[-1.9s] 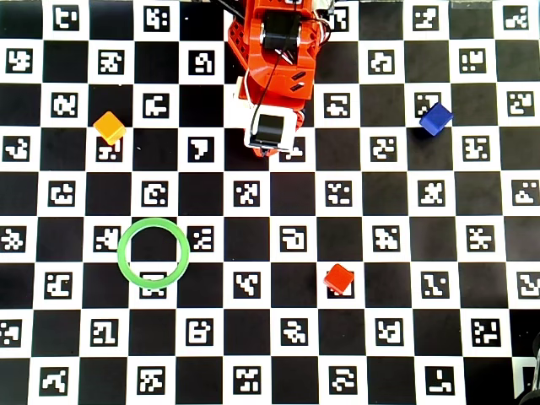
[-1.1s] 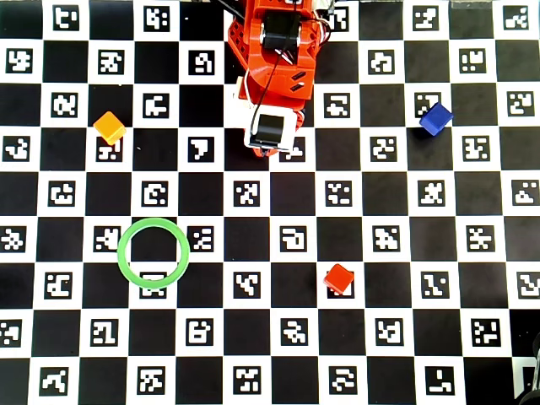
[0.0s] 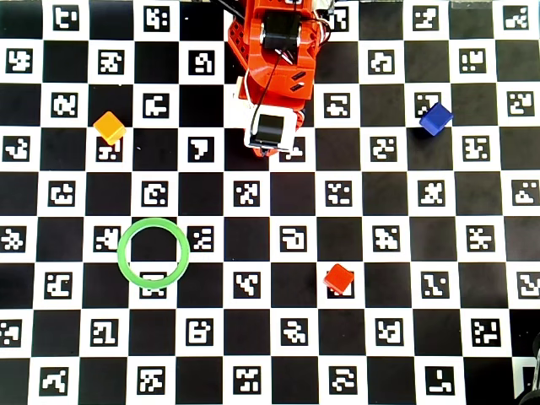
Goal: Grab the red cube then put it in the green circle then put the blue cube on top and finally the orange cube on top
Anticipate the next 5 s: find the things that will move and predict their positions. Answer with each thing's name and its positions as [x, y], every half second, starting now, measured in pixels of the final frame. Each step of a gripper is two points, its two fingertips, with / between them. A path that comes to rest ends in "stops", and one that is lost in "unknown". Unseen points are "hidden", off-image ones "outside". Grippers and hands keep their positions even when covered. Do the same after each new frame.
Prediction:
red robot gripper: [267, 149]/[265, 154] [267, 144]/[267, 151] [268, 139]/[269, 148] [277, 145]/[285, 159] [300, 166]/[323, 192] [322, 187]/[360, 225] [332, 220]/[379, 259] [332, 250]/[377, 288] [332, 263]/[374, 300] [331, 268]/[372, 305] [330, 268]/[365, 303]

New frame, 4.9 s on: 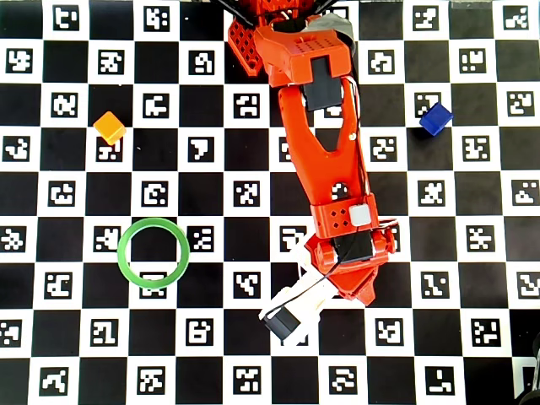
red robot gripper: [330, 268]/[368, 305] [330, 269]/[355, 296] [330, 268]/[346, 289] [328, 259]/[343, 278] [293, 239]/[304, 262] [213, 221]/[213, 249] [183, 226]/[181, 253] [165, 236]/[163, 262] [151, 243]/[150, 269] [153, 242]/[152, 266] [153, 240]/[152, 265]

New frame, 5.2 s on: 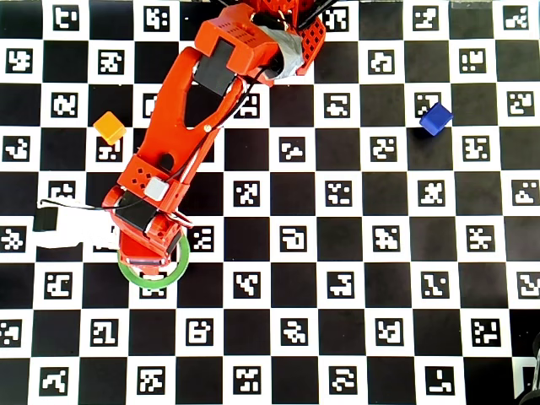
red robot gripper: [153, 240]/[152, 264] [153, 240]/[152, 265] [153, 239]/[150, 285] [152, 236]/[149, 288] [151, 230]/[147, 286] [152, 207]/[144, 271] [215, 171]/[213, 245] [316, 137]/[338, 212] [386, 113]/[431, 178] [408, 101]/[453, 156] [429, 89]/[475, 135]

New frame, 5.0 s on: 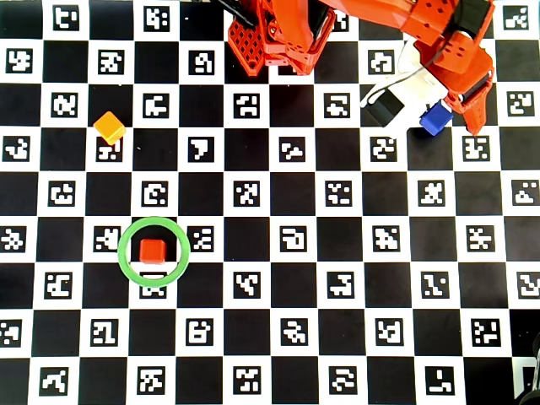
blue cube: [436, 119] [436, 119] [436, 119] [436, 119] [436, 119] hidden [431, 127] [378, 176] hidden hidden hidden
red robot gripper: [429, 89]/[475, 135] [429, 100]/[468, 139] [429, 105]/[463, 140] [428, 107]/[456, 140] [427, 108]/[449, 137] [426, 108]/[443, 130] [423, 117]/[440, 138] [370, 166]/[388, 187] [300, 202]/[311, 230] [248, 210]/[254, 238] [196, 218]/[197, 246]

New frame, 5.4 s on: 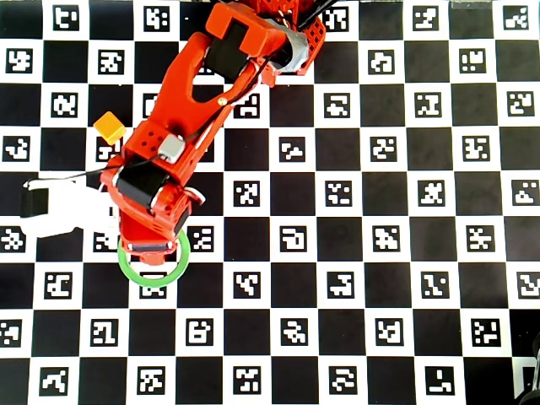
red robot gripper: [154, 224]/[152, 252] [149, 234]/[148, 261] [148, 239]/[145, 265] [152, 238]/[149, 263] [151, 237]/[147, 270] [147, 229]/[139, 271] [138, 209]/[122, 264] [129, 190]/[106, 256] [119, 150]/[78, 206] [114, 125]/[66, 171] [114, 118]/[68, 159]

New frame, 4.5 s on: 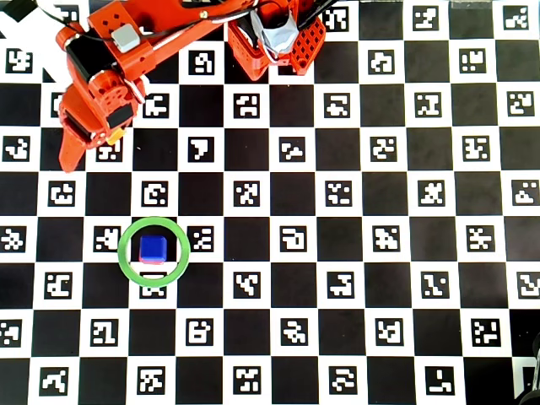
orange cube: [110, 127] [110, 127] [110, 127] [110, 127] [110, 128] [111, 129] [113, 128] [108, 133] [104, 139] [110, 158] [134, 191]
red robot gripper: [114, 125]/[66, 171] [114, 118]/[68, 159] [115, 115]/[73, 153] [119, 116]/[84, 155] [121, 118]/[93, 155] [121, 119]/[97, 150] [122, 118]/[103, 138] [117, 124]/[98, 143] [113, 129]/[94, 149] [118, 148]/[100, 169] [139, 179]/[128, 205]

